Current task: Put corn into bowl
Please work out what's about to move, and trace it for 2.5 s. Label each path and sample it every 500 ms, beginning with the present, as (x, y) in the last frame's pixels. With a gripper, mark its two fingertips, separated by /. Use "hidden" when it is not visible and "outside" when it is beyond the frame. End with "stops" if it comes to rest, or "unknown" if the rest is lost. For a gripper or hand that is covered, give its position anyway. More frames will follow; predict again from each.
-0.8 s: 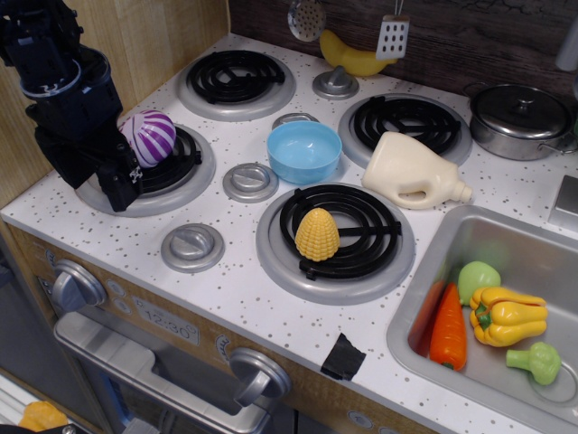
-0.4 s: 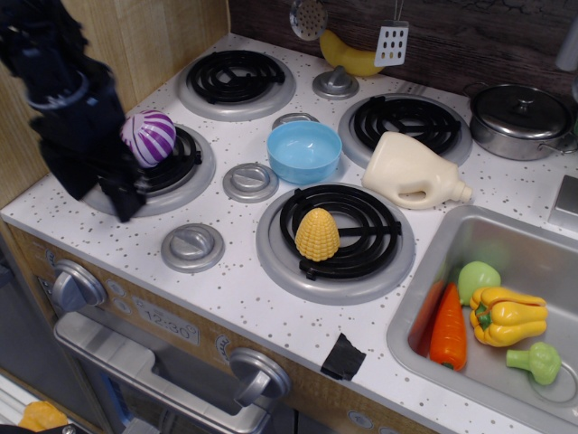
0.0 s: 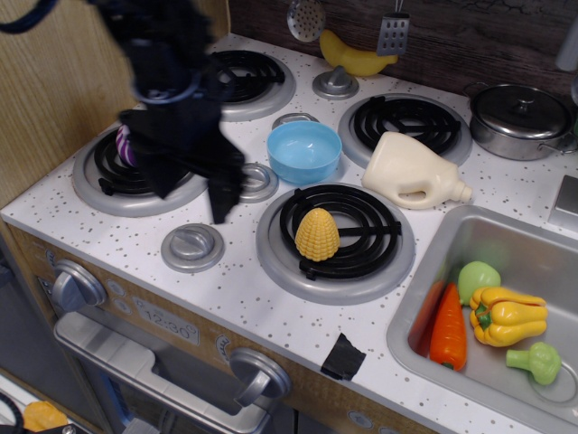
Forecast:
yellow toy corn: (317, 235) (317, 235) (317, 235) (314, 206) (308, 159) (303, 120)
black robot gripper: (163, 196)/(219, 222) (213, 211)/(273, 236) (264, 226)/(326, 249) (285, 204)/(341, 224) (285, 156)/(331, 175) (285, 118)/(323, 136)

